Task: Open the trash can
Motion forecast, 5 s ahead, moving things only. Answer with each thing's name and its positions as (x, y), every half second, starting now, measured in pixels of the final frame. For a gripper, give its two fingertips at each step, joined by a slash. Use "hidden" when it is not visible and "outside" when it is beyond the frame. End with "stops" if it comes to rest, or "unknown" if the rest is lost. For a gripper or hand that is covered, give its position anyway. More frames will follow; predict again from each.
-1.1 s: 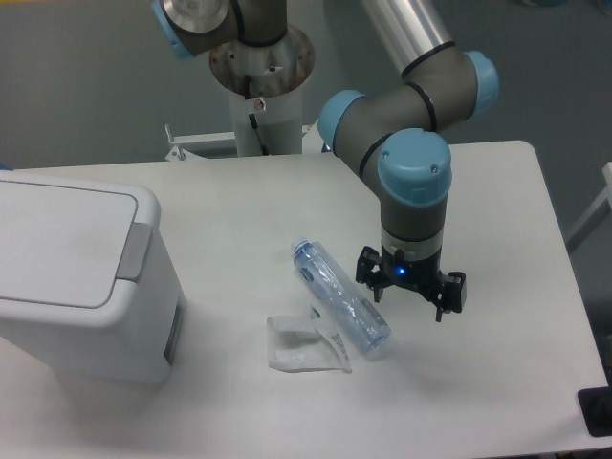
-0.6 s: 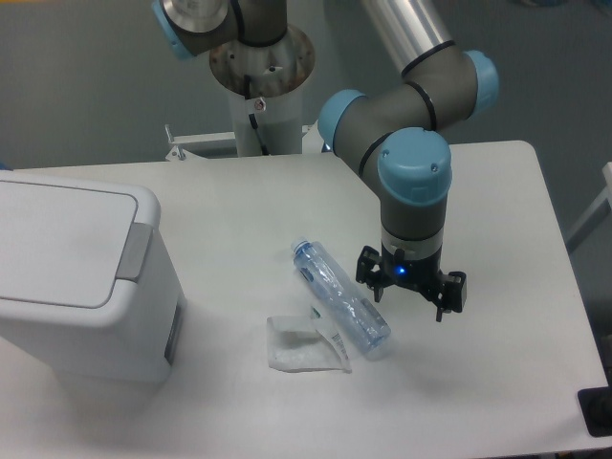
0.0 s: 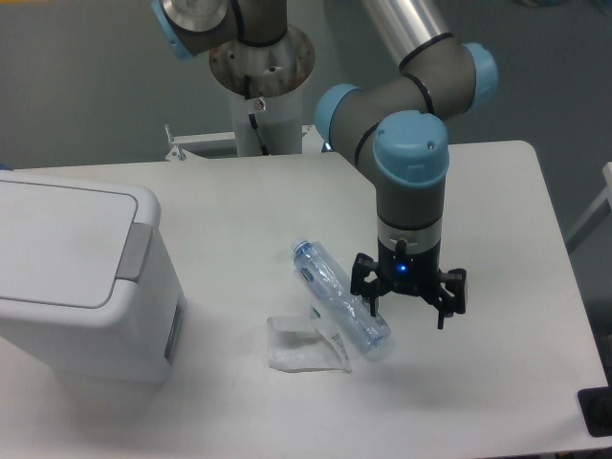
gripper: (438, 322)/(378, 310) (408, 319)/(341, 315) (326, 310)/(253, 305) (247, 289)/(168, 277) (217, 276)/(143, 261) (216, 276)/(144, 262) (217, 277)/(144, 263) (217, 277)/(145, 264) (218, 279)/(146, 266) (218, 278)/(145, 265) (234, 281)/(158, 270)

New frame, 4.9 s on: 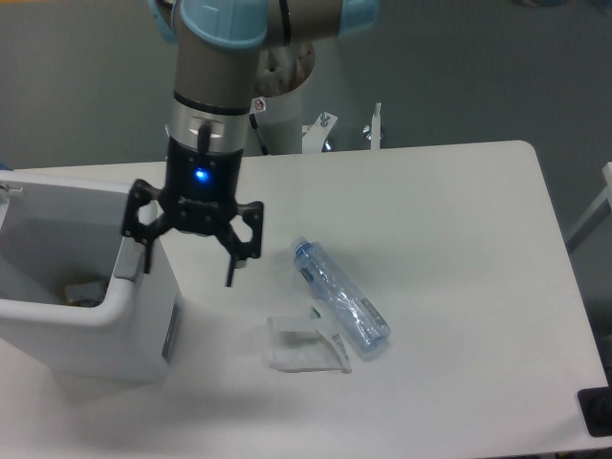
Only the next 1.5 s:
gripper: (219, 278)/(144, 264) (339, 305)/(268, 296) (456, 300)/(392, 291) (462, 293)/(405, 276)

